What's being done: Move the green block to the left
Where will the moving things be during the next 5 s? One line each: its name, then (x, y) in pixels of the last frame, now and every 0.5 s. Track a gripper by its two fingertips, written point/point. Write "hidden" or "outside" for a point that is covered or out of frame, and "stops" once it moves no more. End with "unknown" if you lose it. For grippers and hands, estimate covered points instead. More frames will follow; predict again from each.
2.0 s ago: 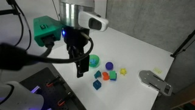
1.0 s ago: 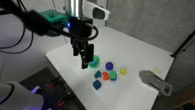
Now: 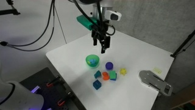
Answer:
green block: (113, 75) (113, 75) (113, 75) (113, 75) (113, 75) (113, 75) (113, 75) (113, 76) (112, 78) (112, 82) (112, 82)
gripper: (102, 53)/(95, 46) (109, 54)/(102, 48) (111, 56)/(106, 50) (112, 60)/(107, 54) (113, 61)/(108, 55) (112, 64)/(107, 58) (112, 67)/(107, 60) (113, 69)/(108, 63) (115, 77)/(110, 69) (115, 82)/(111, 74) (116, 84)/(111, 75)

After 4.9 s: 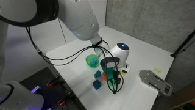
green block: (112, 82) (113, 82) (114, 84) (115, 85) (115, 85) (113, 87) (111, 86) (110, 82) (107, 77) (102, 69) (96, 61)
gripper: (115, 84)/(110, 75) (118, 87)/(114, 78) (120, 89)/(116, 81) (124, 89)/(120, 81) (124, 90)/(120, 81) (117, 92)/(115, 83) (112, 92)/(109, 83) (112, 88)/(110, 83) (109, 81)/(107, 76) (104, 71)/(102, 67) (98, 63)/(95, 60)

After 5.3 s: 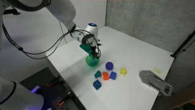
green block: (92, 57) (90, 55) (88, 54) (83, 52) (81, 54) (81, 59) stops
gripper: (94, 59)/(91, 56) (92, 57)/(89, 54) (90, 56)/(86, 54) (85, 54)/(81, 53) (84, 54)/(79, 54) (86, 53)/(79, 52) (88, 51)/(81, 48) (92, 50)/(85, 47) (95, 51)/(88, 47) (92, 50)/(85, 45) (86, 43)/(79, 39)

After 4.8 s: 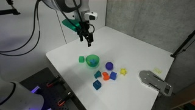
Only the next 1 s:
gripper: (89, 47)/(82, 42) (82, 38)/(75, 34) (80, 37)/(73, 31)

